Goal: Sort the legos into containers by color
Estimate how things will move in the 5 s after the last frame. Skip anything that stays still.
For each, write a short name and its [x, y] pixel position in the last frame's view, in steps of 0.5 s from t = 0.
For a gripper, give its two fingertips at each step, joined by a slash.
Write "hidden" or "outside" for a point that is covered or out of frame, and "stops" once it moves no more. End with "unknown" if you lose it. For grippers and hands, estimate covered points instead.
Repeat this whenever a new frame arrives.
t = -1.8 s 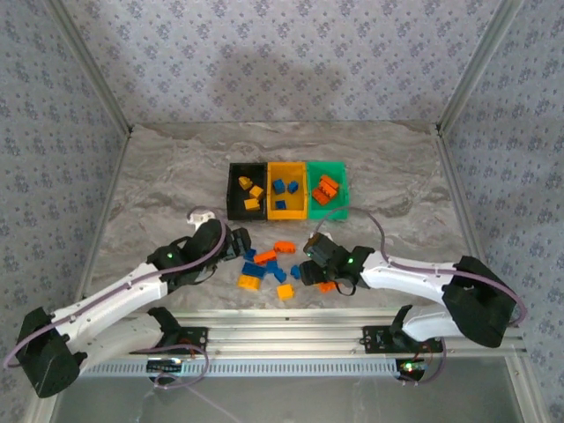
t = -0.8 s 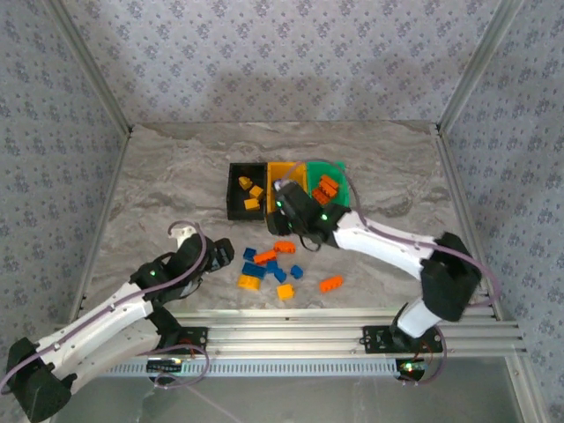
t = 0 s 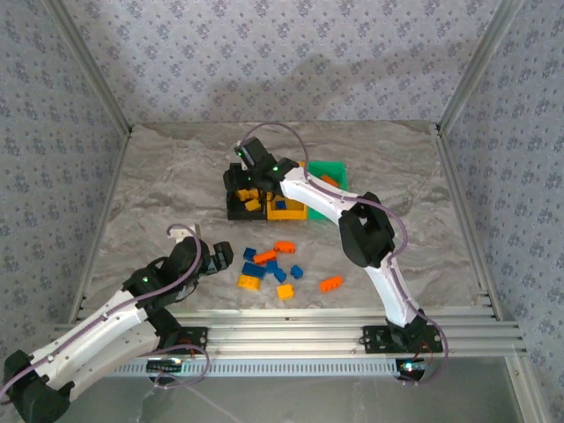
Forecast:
orange lego brick: [285, 247] hidden hidden hidden hidden hidden [315, 199] [330, 181] [330, 184] stops
robot's left gripper: [196, 256]/[225, 247] [213, 247]/[242, 244] [256, 245]/[278, 252] [269, 238]/[290, 249] [279, 243]/[292, 251] [286, 247]/[291, 250] [311, 210]/[317, 212] [325, 188]/[330, 189] [320, 183]/[341, 187] [286, 206]/[315, 212] [248, 232]/[278, 235]
robot's right gripper: [230, 180]/[249, 177] [260, 187]/[281, 185] [304, 217]/[325, 217] [318, 216]/[340, 219] [329, 214]/[351, 218] [336, 215]/[358, 220] [344, 220]/[366, 226] [346, 223]/[367, 230] [336, 240]/[358, 246] [317, 274]/[347, 272] [319, 288]/[347, 282]

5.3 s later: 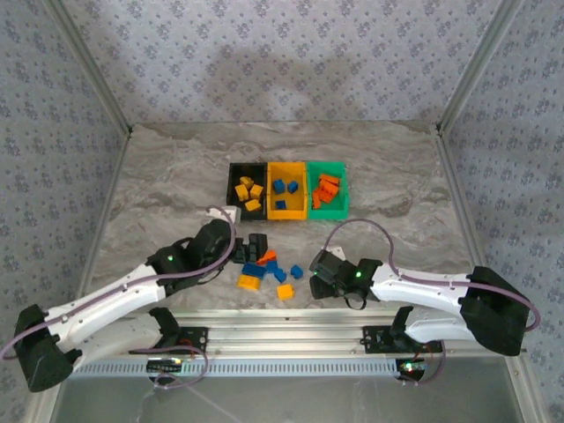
small blue lego brick: hidden hidden [249, 254] [249, 254] hidden hidden hidden hidden hidden [293, 192] [293, 192]
orange lego brick: [265, 257] [265, 257] [265, 257] [265, 257] [265, 257] [259, 270] stops
small blue lego brick: [271, 266] [271, 266] [271, 266] [271, 266] [271, 266] [269, 283] stops
long blue lego brick: [254, 270] [254, 270] [254, 270] [254, 270] [254, 270] [248, 280] stops
robot's left gripper: [232, 236]/[262, 238] [221, 242]/[252, 243] [217, 248]/[247, 247] [213, 251]/[244, 249] [239, 244]/[264, 246] [234, 253]/[252, 254] [234, 253]/[249, 254] [241, 239]/[251, 239] [282, 184]/[292, 185] [283, 178]/[306, 179] [261, 210]/[291, 212]
robot's right gripper: [318, 286]/[341, 281] [311, 260]/[331, 256] [319, 190]/[337, 193] [308, 175]/[334, 178] [303, 192]/[331, 193] [312, 203]/[340, 204] [313, 205]/[342, 207] [317, 209]/[346, 211] [331, 219]/[359, 223] [318, 236]/[345, 237] [293, 272]/[315, 263]

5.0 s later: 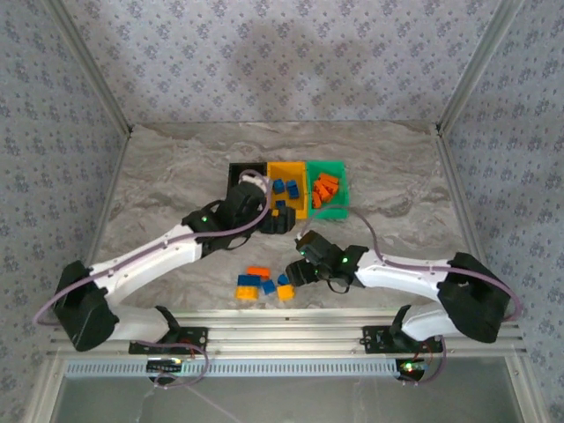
small yellow lego brick: [285, 292] [285, 292] [285, 292] [285, 292] [285, 292] [285, 292] hidden hidden hidden hidden [239, 187]
robot's left gripper: [260, 211]/[290, 213] [236, 235]/[266, 235] [228, 236]/[259, 236] [220, 246]/[251, 246] [216, 247]/[247, 247] [202, 244]/[233, 239] [198, 247]/[229, 242] [200, 249]/[231, 244] [201, 251]/[232, 247] [205, 255]/[236, 252] [221, 258]/[251, 260]
robot's right gripper: [293, 272]/[315, 263] [292, 271]/[303, 266] [291, 241]/[297, 239] [283, 184]/[291, 184] [276, 185]/[298, 183] [272, 272]/[300, 258] [279, 297]/[299, 284] [295, 290]/[306, 284] [259, 213]/[272, 210] [239, 187]/[257, 184] [248, 185]/[274, 182]

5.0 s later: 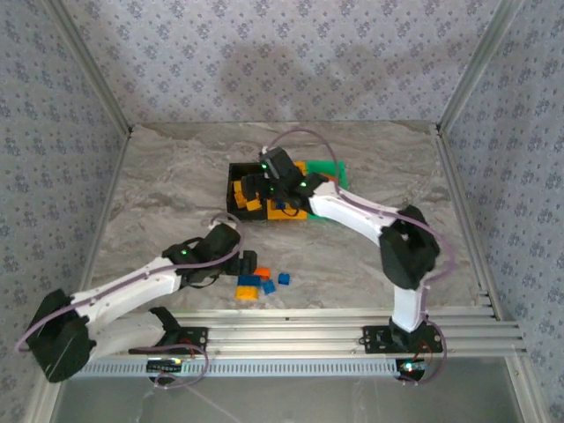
orange lego brick: [258, 272] hidden hidden hidden hidden hidden hidden hidden hidden [336, 199] [336, 199]
robot's left gripper: [221, 258]/[250, 260] [244, 262]/[271, 272] [245, 265]/[268, 274] [238, 258]/[264, 265] [242, 259]/[262, 265] [248, 251]/[266, 256] [304, 193]/[322, 198] [314, 178]/[335, 183] [300, 185]/[329, 191] [230, 231]/[262, 232] [212, 253]/[243, 250]
robot's right gripper: [247, 185]/[273, 182] [285, 208]/[312, 205] [300, 208]/[328, 207] [304, 207]/[332, 208] [309, 207]/[337, 208] [321, 207]/[349, 210] [340, 220]/[368, 226] [345, 221]/[373, 228] [334, 229]/[362, 233] [286, 278]/[311, 267] [277, 281]/[296, 270]

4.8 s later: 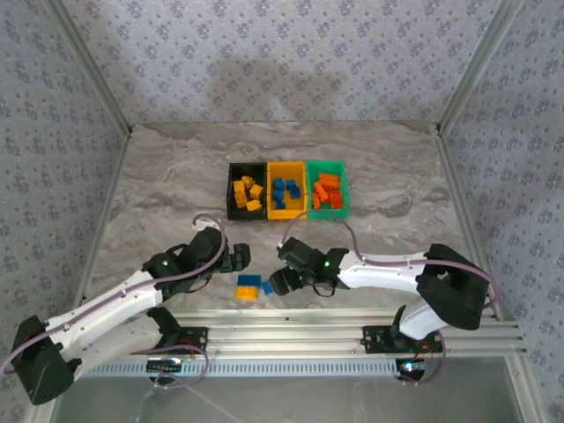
small blue lego brick: [269, 286] [269, 286] [269, 286] [269, 286] [269, 286] hidden hidden [282, 286] [292, 283] stops
long yellow lego brick: [247, 293] [247, 293] [247, 293] [247, 293] [247, 293] hidden hidden [259, 273] [262, 273] hidden hidden
long blue lego brick: [248, 280] [248, 280] [248, 280] [248, 280] [248, 280] hidden hidden [255, 262] stops
robot's left gripper: [213, 253]/[244, 250] [211, 252]/[242, 249] [211, 253]/[242, 251] [209, 255]/[240, 252] [195, 253]/[228, 250] [176, 239]/[211, 233] [175, 241]/[210, 236] [179, 243]/[214, 238] stops
robot's right gripper: [277, 281]/[300, 269] [286, 276]/[297, 271] [294, 246]/[303, 243] [283, 188]/[293, 187] [272, 190]/[298, 187] [240, 286]/[261, 262] [243, 293]/[261, 267] [280, 276]/[304, 258] [250, 272]/[278, 258] [258, 271]/[283, 262] [266, 268]/[288, 260]

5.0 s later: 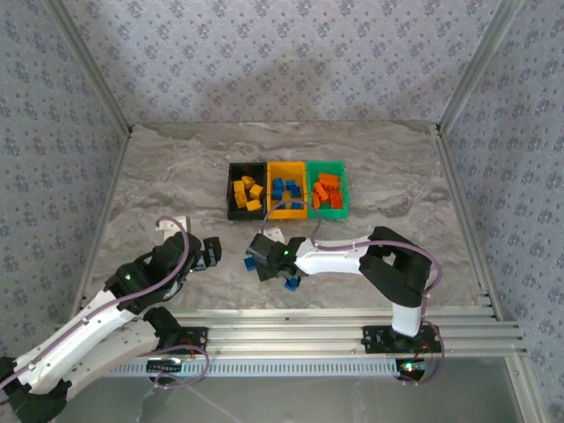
long blue lego brick: [256, 261] [256, 261] [256, 261] [256, 261] [256, 261] [256, 261] hidden hidden hidden [281, 186] [283, 192]
robot's left gripper: [179, 246]/[212, 241] [179, 248]/[213, 242] [179, 249]/[213, 244] [185, 253]/[218, 248] [193, 256]/[225, 253] [214, 254]/[245, 254] [242, 255]/[268, 262] [256, 264]/[277, 271] [257, 261]/[268, 266] [266, 226]/[275, 229] [283, 188]/[292, 189]
robot's right gripper: [265, 268]/[288, 260] [268, 267]/[286, 261] [270, 252]/[288, 244] [241, 188]/[260, 182] [237, 180]/[263, 174] [257, 182]/[287, 177] [286, 204]/[317, 201] [293, 203]/[324, 201] [297, 203]/[329, 202] [311, 210]/[343, 210] [321, 219]/[352, 220]

